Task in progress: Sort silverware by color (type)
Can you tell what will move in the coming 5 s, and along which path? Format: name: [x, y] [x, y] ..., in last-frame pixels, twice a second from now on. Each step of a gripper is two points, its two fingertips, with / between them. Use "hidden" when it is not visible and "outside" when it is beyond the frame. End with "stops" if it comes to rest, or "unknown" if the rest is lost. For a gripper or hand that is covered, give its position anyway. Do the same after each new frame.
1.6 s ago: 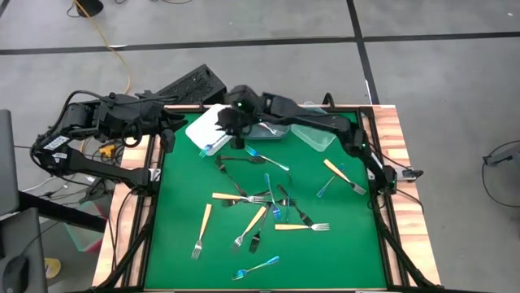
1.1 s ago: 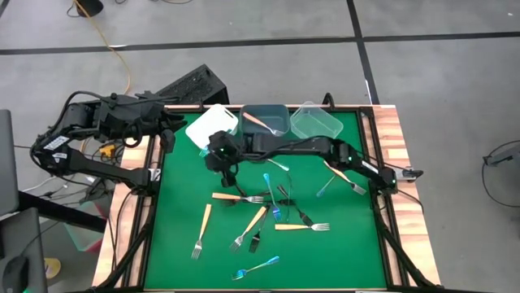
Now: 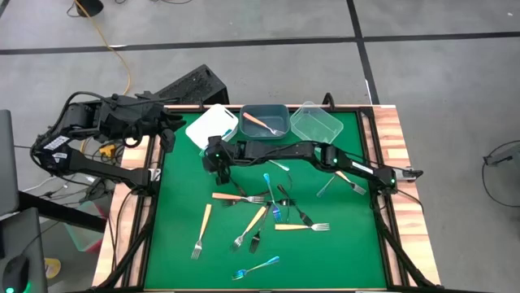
robot's left gripper: [182, 118]/[185, 121] [182, 118]/[185, 121] [186, 150]/[187, 151] [193, 161]/[193, 161] [195, 168]/[195, 168] [192, 152]/[192, 152] [198, 145]/[198, 145] [201, 151]/[201, 151] [203, 153]/[203, 153] [199, 138]/[199, 138] [213, 138]/[214, 138]
robot's right gripper: [206, 161]/[206, 160] [204, 136]/[204, 135] [248, 105]/[248, 104] [302, 75]/[302, 75] [298, 90]/[298, 90] [301, 92]/[301, 92] [302, 93]/[302, 93] stops

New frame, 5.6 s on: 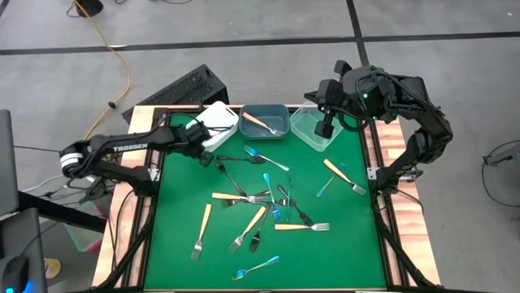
robot's left gripper: [201, 150]/[201, 150] [202, 139]/[202, 139] [204, 135]/[204, 135] [206, 107]/[206, 107] [188, 118]/[188, 118] [201, 130]/[201, 130] [205, 133]/[205, 133] stops
robot's right gripper: [305, 97]/[305, 97] [306, 98]/[306, 98] [306, 99]/[306, 98] [312, 116]/[312, 114] [312, 152]/[313, 151] [304, 181]/[308, 177] [304, 209]/[311, 202] [300, 211]/[305, 203] [299, 216]/[304, 208] [297, 208]/[301, 200] [300, 209]/[302, 204]

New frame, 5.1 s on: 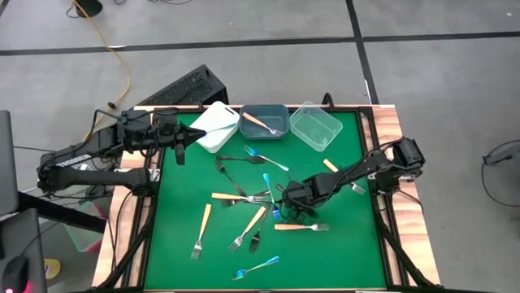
black fork: [296, 203] [303, 199] [311, 179] [315, 135] [315, 109] [314, 109] [314, 113] [314, 118] [314, 122] stops
robot's right gripper: [301, 207]/[302, 205] [303, 205]/[303, 204] [322, 190]/[322, 190] [324, 133]/[324, 133] [317, 116]/[317, 116] [316, 116]/[316, 116] [314, 122]/[315, 122] [319, 126]/[319, 125] [317, 128]/[320, 126] [313, 125]/[322, 122] [304, 95]/[312, 90]

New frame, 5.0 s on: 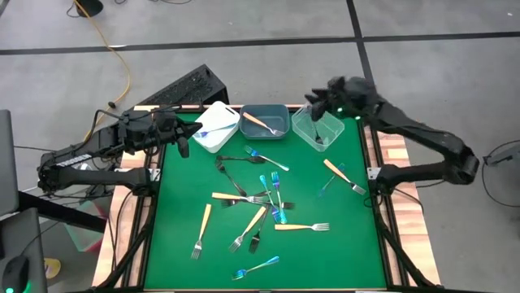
robot's left gripper: [202, 124]/[202, 124] [202, 113]/[202, 113] [217, 132]/[217, 132] [241, 169]/[241, 169] [241, 192]/[241, 192] [212, 208]/[212, 208] [203, 209]/[203, 210] [205, 198]/[207, 204] [208, 186]/[211, 191] [204, 178]/[207, 185] [202, 171]/[204, 177]
robot's right gripper: [304, 95]/[312, 90] [325, 90]/[330, 81] [310, 136]/[311, 123] [321, 167]/[323, 156] [318, 194]/[319, 184] [309, 204]/[311, 194] [309, 205]/[312, 196] [310, 194]/[315, 186] [299, 193]/[305, 186] [283, 194]/[290, 188] [279, 195]/[286, 190]

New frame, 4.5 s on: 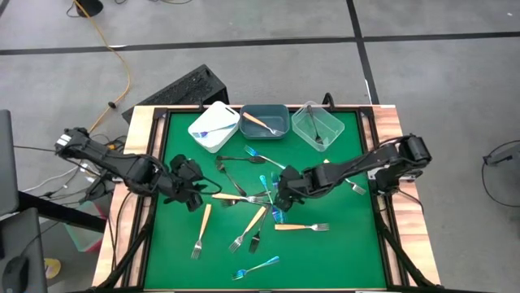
iridescent blue fork: [279, 196] [279, 196] [279, 196] [279, 196] [279, 196] [282, 196] [281, 191] [278, 184] [258, 163] [235, 138] [242, 123]
robot's left gripper: [204, 178]/[207, 185] [202, 171]/[204, 177] [201, 171]/[204, 178] [201, 171]/[204, 177] [201, 171]/[203, 177] [201, 170]/[203, 176] [201, 169]/[203, 175] [201, 167]/[203, 174] stops
robot's right gripper: [283, 194]/[290, 188] [279, 195]/[286, 190] [278, 193]/[286, 187] [276, 192]/[285, 186] [277, 197]/[286, 191] [282, 197]/[289, 193] [286, 196]/[286, 196] [278, 186]/[278, 186] [254, 163]/[254, 162] [230, 135]/[230, 134] [226, 106]/[226, 105]

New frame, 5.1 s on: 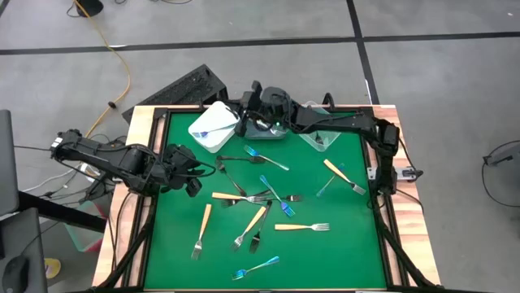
iridescent blue fork: [244, 120] [240, 113] [223, 117] [221, 122] [220, 125] [219, 127] stops
robot's left gripper: [200, 165]/[204, 170] [199, 168]/[203, 173] [194, 167]/[198, 172] [193, 167]/[197, 171] [193, 167]/[197, 171] [193, 166]/[197, 171] [193, 166]/[197, 171] [193, 161]/[197, 166] [200, 158]/[204, 163] [214, 182]/[216, 188] [206, 212]/[211, 216]
robot's right gripper: [225, 103]/[226, 102] [221, 98]/[221, 97] [213, 112]/[213, 112] [215, 121]/[215, 120] [218, 120]/[218, 120] [218, 123]/[218, 120] [217, 123]/[217, 117] [220, 104]/[221, 95] [271, 78]/[275, 67] [332, 101]/[336, 91] [335, 109]/[339, 101]

